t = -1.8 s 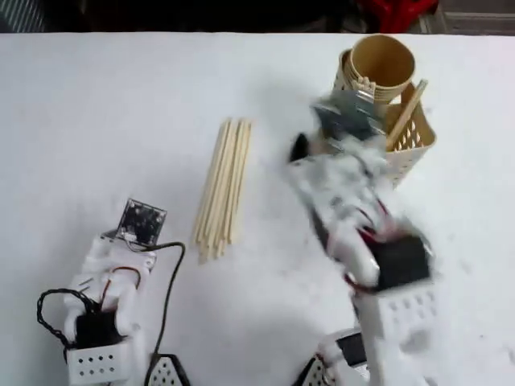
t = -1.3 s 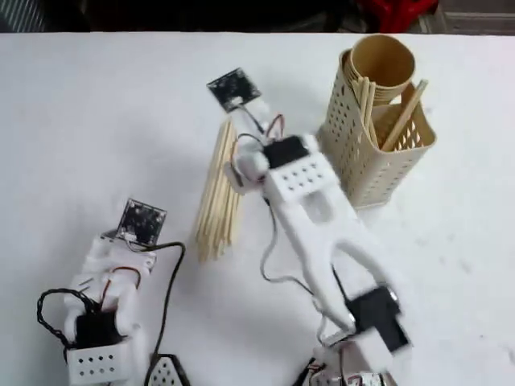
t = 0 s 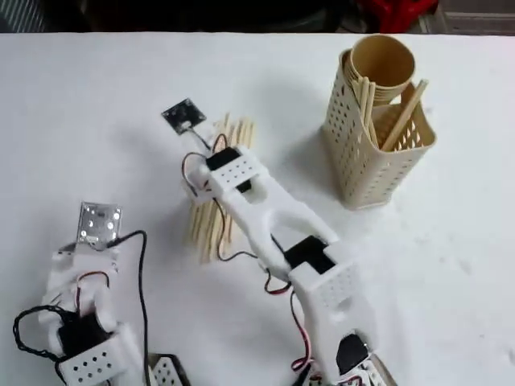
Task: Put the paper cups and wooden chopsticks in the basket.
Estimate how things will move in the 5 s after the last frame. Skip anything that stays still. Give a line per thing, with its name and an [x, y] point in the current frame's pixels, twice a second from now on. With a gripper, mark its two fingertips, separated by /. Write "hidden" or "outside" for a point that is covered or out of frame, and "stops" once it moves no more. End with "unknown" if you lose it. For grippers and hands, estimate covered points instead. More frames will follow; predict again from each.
bundle of wooden chopsticks: [220, 187] [234, 189] [232, 187] [233, 187] [244, 189] [244, 189] [244, 189] [244, 189] [243, 189] [237, 189] [237, 189]
wooden chopstick: [241, 183] [264, 187] [264, 187] [264, 187] [266, 187] [266, 187] [266, 187] [266, 187] [266, 187] [264, 184] [272, 182]
wooden chopstick: [237, 183] [259, 187] [259, 187] [259, 187] [262, 187] [262, 187] [262, 187] [262, 187] [260, 187] [256, 185] [262, 184]
wooden chopstick: [232, 187] [254, 190] [254, 190] [254, 190] [257, 190] [257, 190] [257, 190] [257, 190] [255, 190] [249, 189] [249, 189]
wooden chopstick: [228, 188] [250, 190] [250, 190] [250, 190] [253, 190] [253, 190] [253, 190] [253, 190] [251, 190] [245, 189] [245, 189]
wooden chopstick: [226, 194] [247, 195] [247, 195] [247, 195] [249, 195] [249, 195] [249, 195] [249, 195] [248, 194] [242, 193] [242, 193]
right gripper: [209, 187]/[223, 178] [229, 177]/[241, 170] [204, 177]/[219, 167] [202, 179]/[216, 170] [229, 166]/[242, 159] [245, 155]/[261, 148] [268, 174]/[283, 168] [273, 190]/[286, 185] [268, 189]/[282, 184] [258, 192]/[272, 187] [265, 189]/[279, 184]

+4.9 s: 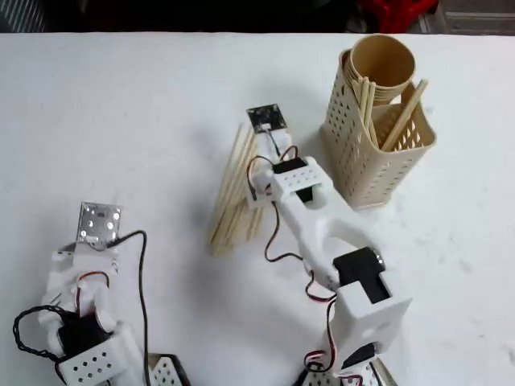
wooden chopstick: [272, 182] [274, 183] [276, 184] [274, 195] [275, 224] [282, 244] [286, 244] [289, 225] [328, 142] [401, 52] [420, 50]
right gripper: [265, 188]/[278, 183] [268, 190]/[280, 186] [272, 192]/[281, 189] [271, 188]/[278, 186] [275, 177]/[288, 171] [280, 183]/[300, 176] [271, 207]/[286, 202] [276, 185]/[283, 183] [317, 121]/[327, 120] [393, 55]/[405, 57] [414, 46]/[424, 48]

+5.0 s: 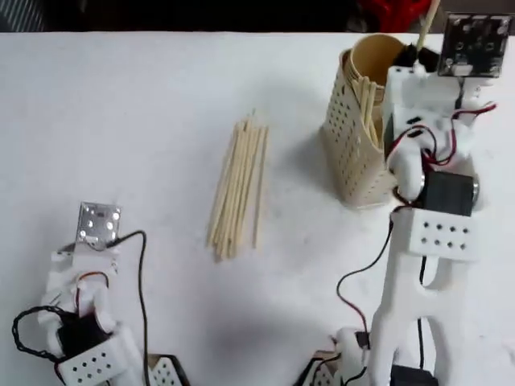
wooden chopstick: [420, 50] [410, 98] [407, 116] [407, 116] [407, 116] [407, 116] [407, 116] [407, 116] [407, 116] hidden hidden
wooden chopstick: [261, 187] [261, 187] [261, 187] [260, 187] [259, 187] [275, 189] [278, 175] [369, 64] [423, 48] [409, 67] [409, 87]
right gripper: [414, 46]/[424, 48] [387, 86]/[426, 81] [311, 132]/[358, 119] [261, 160]/[290, 150] [254, 179]/[272, 172] [270, 173]/[277, 170] [271, 157]/[278, 154] [362, 92]/[375, 92] [418, 47]/[428, 49] [391, 78]/[403, 78] [340, 112]/[355, 109]

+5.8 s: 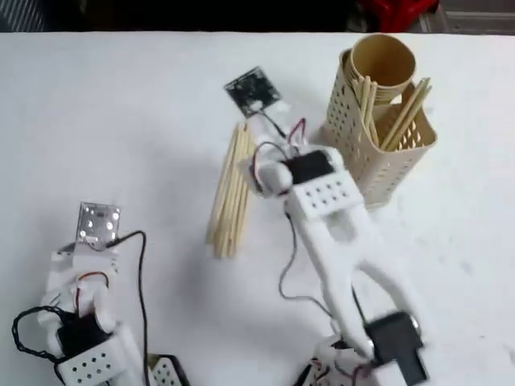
wooden chopstick: [248, 187] [248, 187] [253, 186] [310, 135] [367, 85] [406, 53] [394, 68] [403, 105] [404, 113] stops
right gripper: [257, 167]/[280, 157] [248, 183]/[264, 175] [251, 183]/[258, 180] [306, 139]/[315, 137] [361, 94]/[371, 93] [401, 59]/[411, 59] [387, 88]/[397, 88] [384, 102]/[422, 97] [282, 142]/[324, 127] [233, 198]/[252, 186] [241, 198]/[255, 189]

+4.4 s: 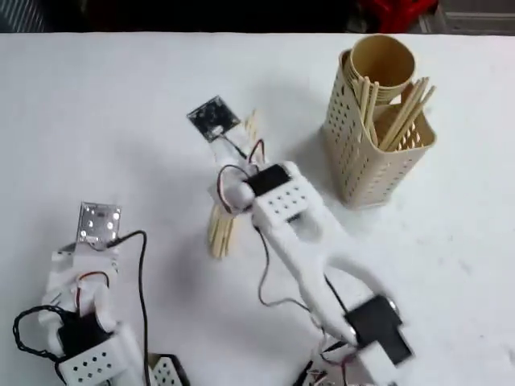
wooden chopstick: [242, 188] [242, 188] [249, 187] [250, 187] [250, 187] [257, 187] [269, 176] [323, 129] [414, 64] [394, 88] [383, 104]
right gripper: [232, 198]/[252, 185] [239, 199]/[254, 189] [247, 195]/[259, 189] [254, 187]/[268, 180] [251, 188]/[265, 182] [254, 190]/[264, 186] [266, 178]/[273, 176] [319, 129]/[328, 129] [409, 60]/[420, 62] [390, 86]/[404, 85] [379, 96]/[413, 90]

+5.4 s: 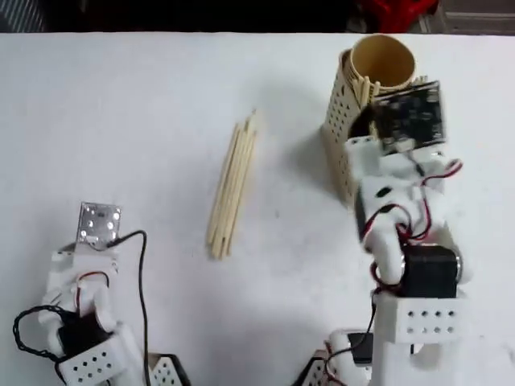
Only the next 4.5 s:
wooden chopstick: [241, 193] [241, 193] [241, 193] [241, 193] [243, 193] [251, 193] [268, 187] [299, 119] [370, 78] [390, 68]
right gripper: [371, 105]/[420, 95] [249, 162]/[281, 148] [241, 195]/[256, 187] [240, 196]/[255, 187] [241, 196]/[255, 188] [248, 193]/[256, 190] [265, 184]/[272, 182] [298, 141]/[309, 138] [366, 88]/[376, 89] [382, 88]/[391, 89]

